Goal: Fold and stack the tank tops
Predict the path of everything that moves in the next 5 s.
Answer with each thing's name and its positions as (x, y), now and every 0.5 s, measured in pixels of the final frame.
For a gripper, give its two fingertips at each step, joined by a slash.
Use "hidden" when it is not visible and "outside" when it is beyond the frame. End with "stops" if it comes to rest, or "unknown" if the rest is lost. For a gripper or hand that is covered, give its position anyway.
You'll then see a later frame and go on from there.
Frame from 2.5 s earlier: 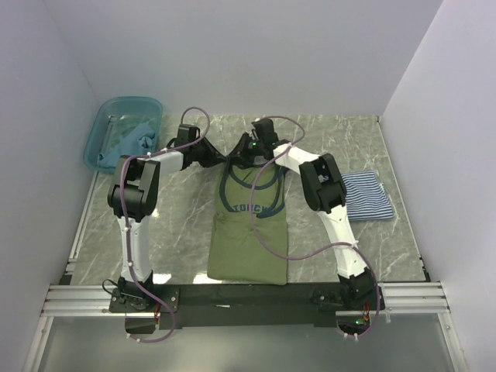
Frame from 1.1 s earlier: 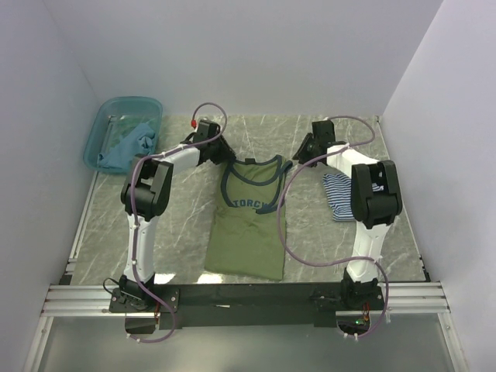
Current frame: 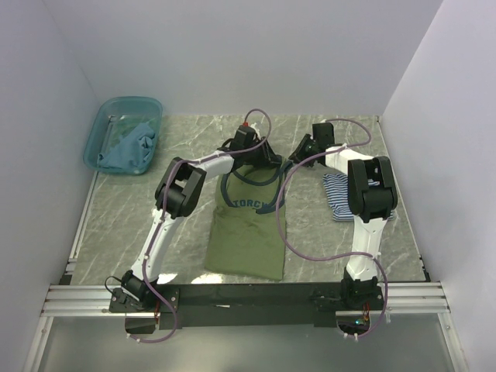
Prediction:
robot's left gripper: (276, 164)/(280, 162) (275, 161)/(278, 159) (275, 160)/(278, 159) (274, 160)/(277, 159) (274, 159)/(278, 158) (259, 151)/(264, 149) (238, 160)/(246, 155) (204, 202)/(220, 193) (202, 251)/(217, 243) (201, 266)/(217, 258) (207, 269)/(217, 263)
robot's right gripper: (290, 158)/(294, 160) (291, 162)/(293, 163) (292, 161)/(292, 161) (292, 156)/(292, 156) (283, 152)/(283, 152) (281, 156)/(281, 156) (276, 152)/(281, 155) (283, 152)/(294, 158) (288, 219)/(300, 223) (283, 260)/(294, 266) (279, 267)/(284, 270)

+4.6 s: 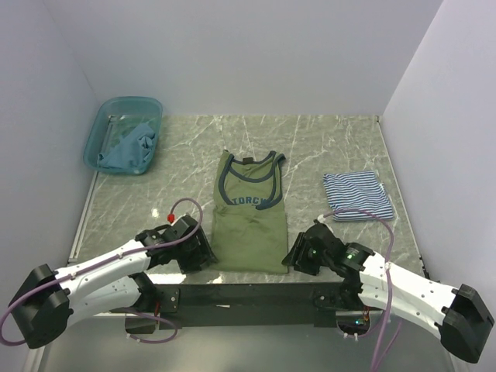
olive green tank top: (250, 215) (250, 215) (250, 218) (250, 227) (252, 204) (253, 189) (254, 189) (255, 189) (264, 189) (288, 186) (315, 183)
robot's left gripper: (201, 268)/(216, 260) (210, 267)/(217, 263) (214, 264)/(214, 264) (214, 265)/(214, 265) (220, 187)/(220, 187) (227, 163)/(238, 156) (211, 175)/(222, 169) (211, 202)/(217, 199) (216, 205)/(225, 201) (212, 198)/(222, 194) (214, 203)/(224, 200)
robot's right gripper: (283, 262)/(293, 268) (280, 269)/(283, 270) (282, 271)/(282, 271) (277, 267)/(277, 267) (282, 195)/(282, 195) (282, 168)/(294, 175) (283, 192)/(299, 199) (271, 194)/(280, 198) (284, 196)/(284, 196) (308, 183)/(308, 183) (335, 175)/(335, 175)

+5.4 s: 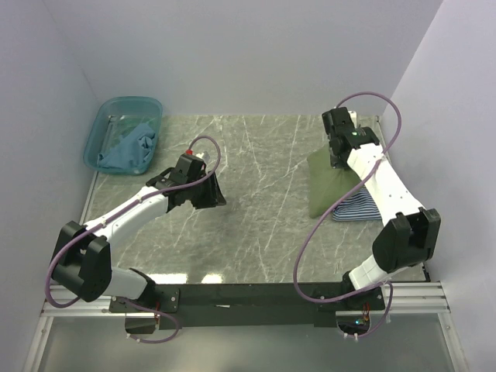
olive green tank top: (338, 180) (347, 182) (353, 191) stops
blue tank top: (130, 151) (130, 151) (130, 151) (130, 151) (130, 151) (132, 150) (166, 106) (239, 205) (239, 205) (240, 205) (240, 190)
robot's left gripper: (216, 205)/(225, 203) (217, 207)/(226, 205) (218, 208)/(228, 205) (190, 161)/(202, 153) (138, 145)/(149, 131) (142, 141)/(143, 141) (169, 91)/(169, 90) (180, 153)/(192, 142) (194, 208)/(204, 200) (190, 192)/(200, 184) (201, 180)/(201, 180)
robot's right gripper: (347, 166)/(347, 166) (366, 168)/(366, 168) (366, 171)/(386, 174) (281, 171)/(300, 172) (260, 189)/(277, 189) (260, 191)/(275, 191) (266, 170)/(282, 171) (274, 176)/(291, 178) (268, 213)/(284, 213) (245, 182)/(260, 184) (257, 178)/(257, 178)

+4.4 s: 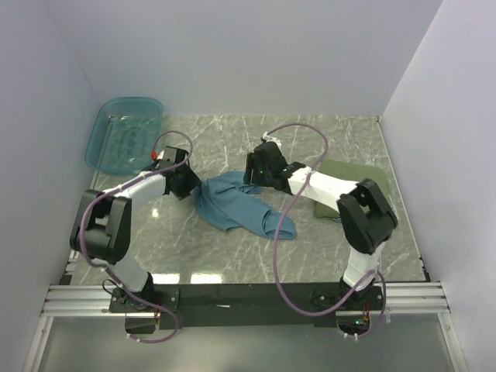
blue tank top: (239, 205) (240, 198) (236, 151) (225, 148) (228, 181) stops
robot's left gripper: (190, 193)/(200, 185) (200, 183)/(200, 183) (189, 95)/(189, 95) (169, 188)/(181, 177) (178, 202)/(187, 193) (187, 200)/(195, 194) (193, 201)/(195, 199) (190, 203)/(196, 197) (193, 201)/(193, 201) (185, 207)/(192, 201) (193, 199)/(198, 193)
robot's right gripper: (245, 179)/(260, 180) (256, 182)/(256, 182) (269, 80)/(269, 80) (270, 196)/(286, 197) (277, 208)/(290, 211) (279, 213)/(289, 215) (281, 216)/(289, 218) (281, 216)/(289, 218) (282, 216)/(286, 217) (281, 216)/(284, 217) (280, 215)/(282, 216)

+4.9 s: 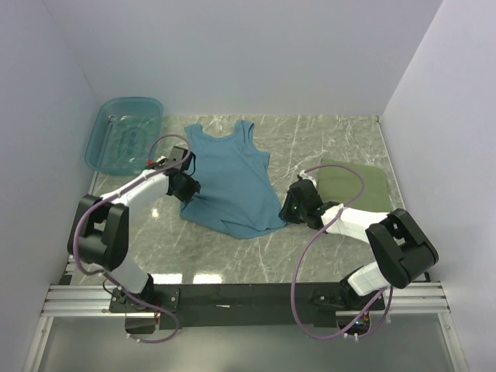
blue tank top: (228, 181) (228, 181) (228, 181) (228, 181) (228, 181) (228, 181) (227, 185) (225, 191) stops
robot's left gripper: (192, 199)/(197, 193) (195, 203)/(199, 198) (196, 202)/(196, 202) (191, 206)/(197, 199) (194, 205)/(198, 200) (194, 200)/(194, 200) (188, 217)/(188, 217) (183, 254)/(186, 251) (178, 242)/(186, 234) (176, 236)/(183, 231) (178, 220)/(181, 218)

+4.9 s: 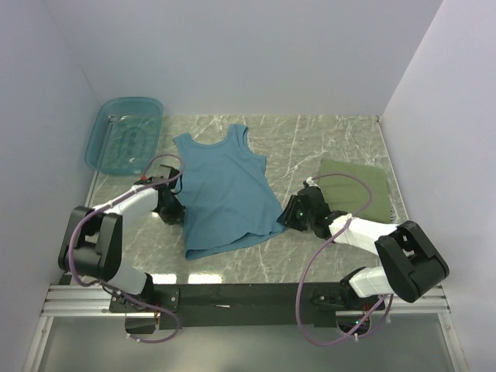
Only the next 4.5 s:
blue tank top: (225, 194) (227, 192) (229, 181) (229, 178) (229, 179) (229, 179) (229, 179) (226, 181) (225, 181) (233, 167)
robot's left gripper: (178, 222)/(181, 220) (183, 188)/(183, 188) (178, 161)/(180, 159) (180, 201)/(187, 196) (182, 220)/(190, 216) (184, 223)/(188, 221) (182, 219)/(182, 219) (172, 215)/(172, 215) (171, 216)/(171, 216) (160, 163)/(160, 163)
robot's right gripper: (278, 221)/(284, 223) (275, 217)/(277, 218) (284, 209)/(287, 211) (284, 215)/(290, 218) (284, 215)/(290, 218) (284, 216)/(290, 219) (283, 215)/(291, 219) (282, 218)/(290, 221) (276, 217)/(276, 217) (304, 163)/(304, 163)

